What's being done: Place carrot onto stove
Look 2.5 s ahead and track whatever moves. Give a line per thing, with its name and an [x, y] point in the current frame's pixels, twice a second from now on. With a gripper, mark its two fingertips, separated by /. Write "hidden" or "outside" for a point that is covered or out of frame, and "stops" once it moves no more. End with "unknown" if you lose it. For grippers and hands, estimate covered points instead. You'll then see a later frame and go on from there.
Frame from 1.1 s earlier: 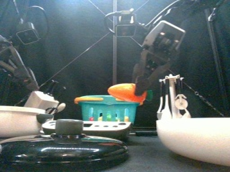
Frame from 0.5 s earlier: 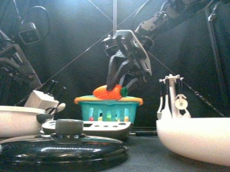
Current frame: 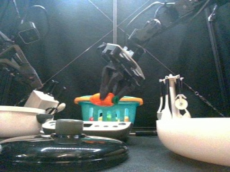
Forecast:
orange toy carrot: [104, 99] [103, 103] [102, 107] [103, 108] [104, 112] [102, 114]
right gripper: [102, 99]/[112, 102] [99, 103]/[111, 107] [95, 107]/[110, 112] [95, 109]/[111, 114] [95, 110]/[113, 114] [93, 106]/[112, 110]

